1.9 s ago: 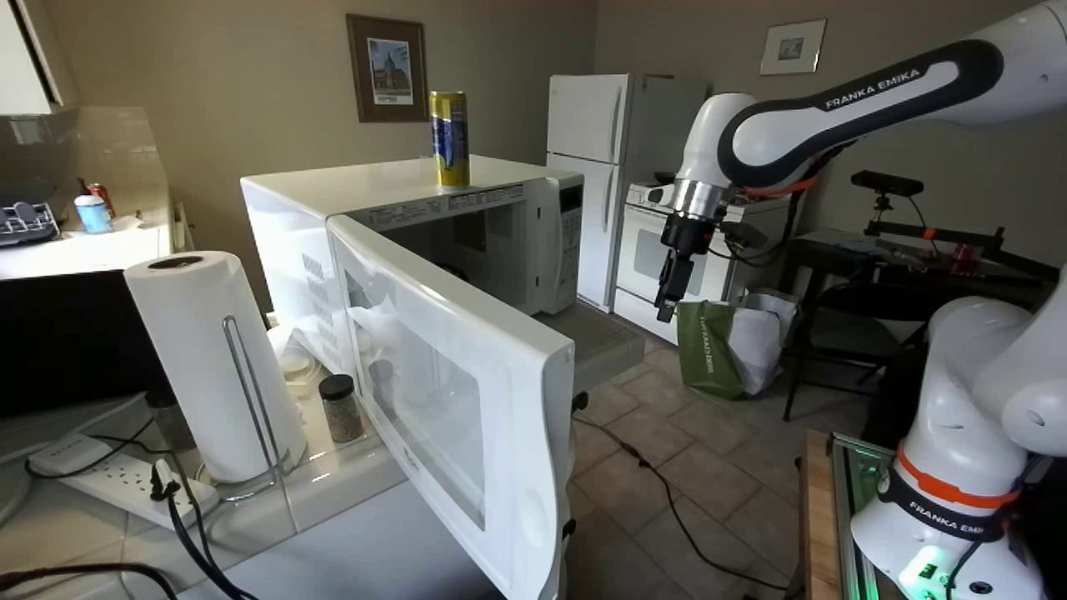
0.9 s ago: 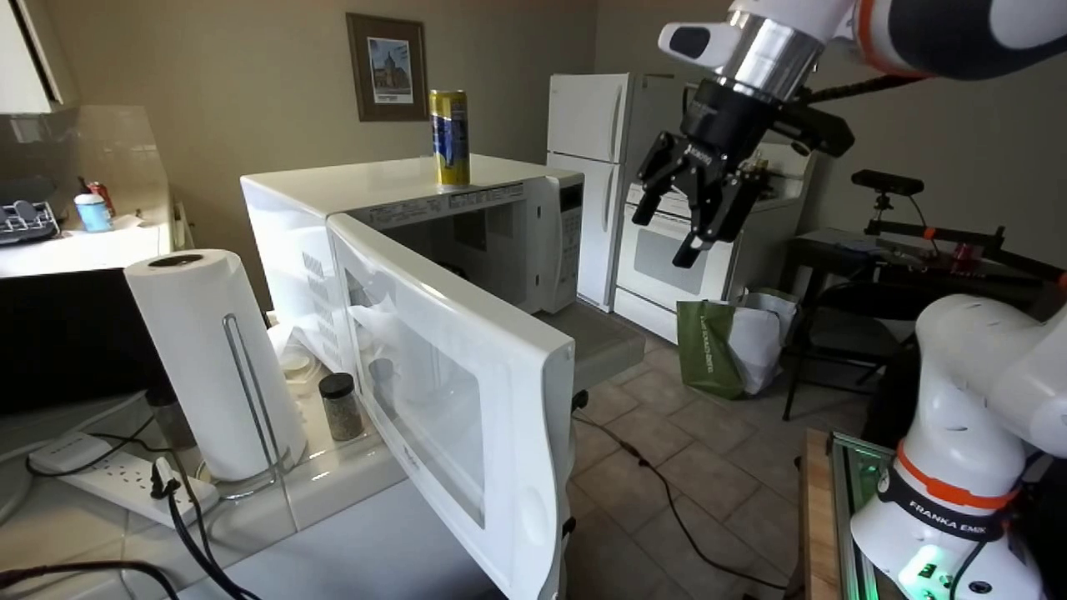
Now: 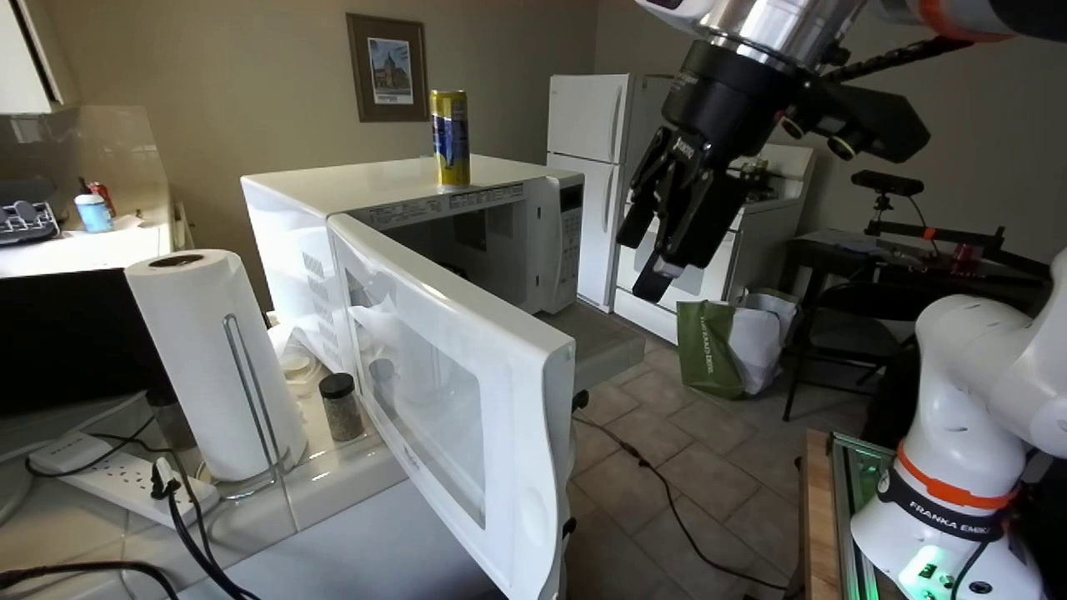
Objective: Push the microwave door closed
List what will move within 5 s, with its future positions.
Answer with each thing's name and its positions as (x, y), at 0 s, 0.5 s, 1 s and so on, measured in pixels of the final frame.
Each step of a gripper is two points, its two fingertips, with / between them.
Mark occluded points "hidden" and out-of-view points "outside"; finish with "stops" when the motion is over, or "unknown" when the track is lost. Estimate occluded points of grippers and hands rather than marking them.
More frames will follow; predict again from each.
white microwave door: (438, 397) (438, 397) (438, 397) (438, 397) (438, 397) (438, 397) (438, 397) (438, 397) (438, 397) (452, 386) (478, 361)
gripper: (625, 245)/(643, 294) (647, 267)/(636, 320) (643, 268)/(629, 319) (640, 275)/(603, 323) (632, 298)/(573, 348) (624, 318)/(557, 370) (621, 322)/(551, 377) (606, 317)/(533, 370) (593, 324)/(522, 377) (627, 304)/(563, 357) (696, 242)/(641, 289)

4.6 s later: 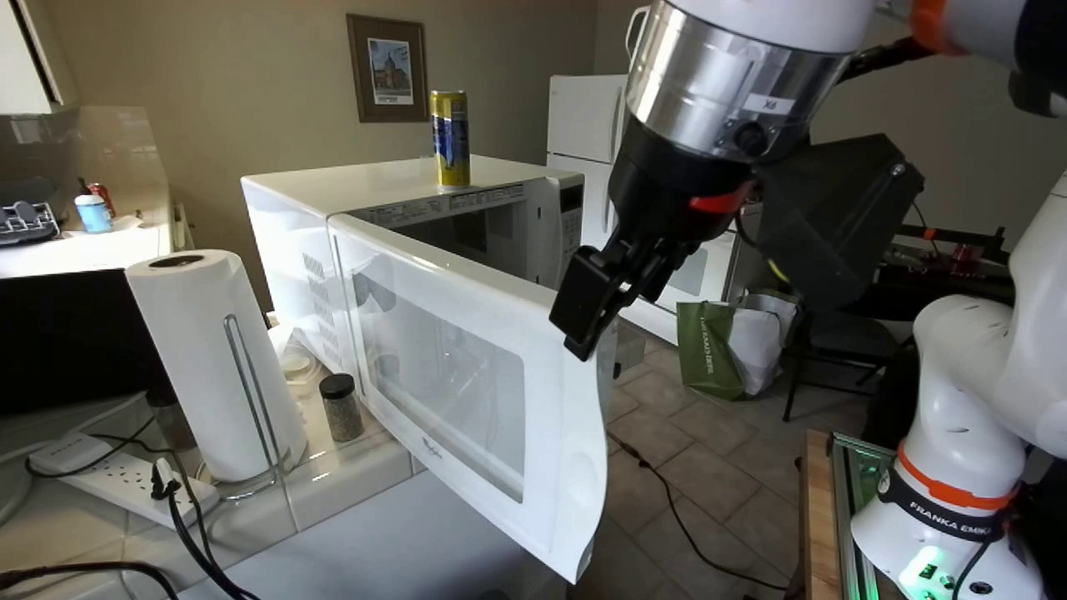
white microwave door: (455, 383) (483, 355) (497, 330) (497, 319) (498, 318) (499, 320) (499, 323) (499, 323) (499, 323) (499, 321) (494, 310)
gripper: (640, 292)/(577, 344) (703, 238)/(650, 283) (726, 224)/(681, 263) (724, 208)/(678, 239) (733, 208)/(687, 238) (780, 219)/(735, 250) (766, 253)/(729, 273) (727, 295)/(692, 309) (670, 310)/(648, 309) (620, 306)/(620, 306) (615, 275)/(615, 275)

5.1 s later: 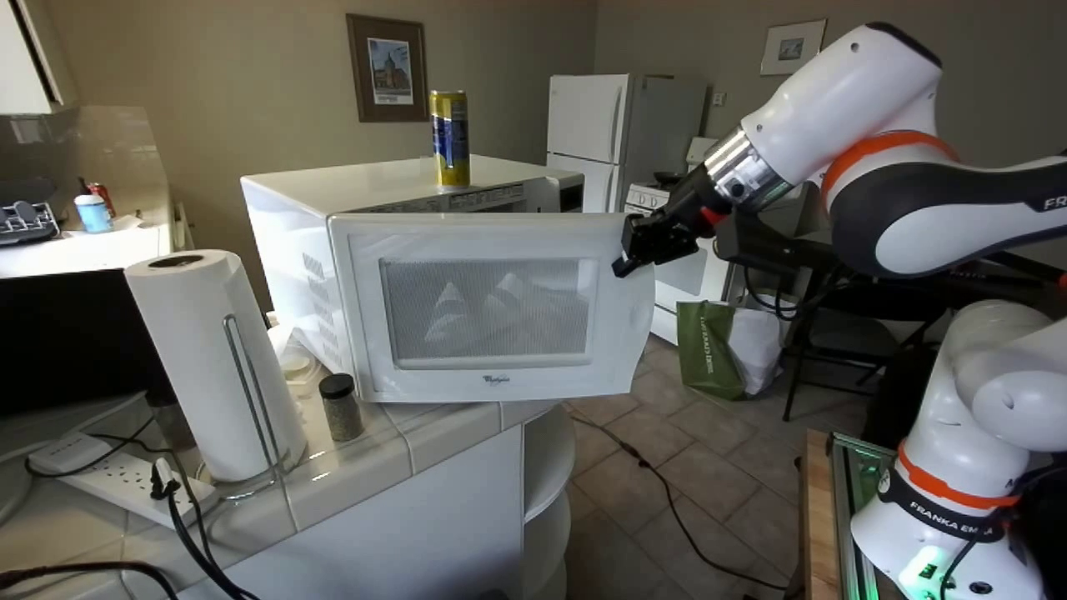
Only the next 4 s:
white microwave door: (493, 308) (486, 301) (477, 295) (467, 290) (456, 286) stops
gripper: (616, 273)/(615, 273) (609, 260)/(608, 260) (594, 247)/(594, 247) (568, 239)/(568, 239) (548, 226)/(547, 226) (542, 223)/(542, 224) (552, 236)/(552, 237) (595, 249)/(588, 258) (653, 230)/(635, 247)

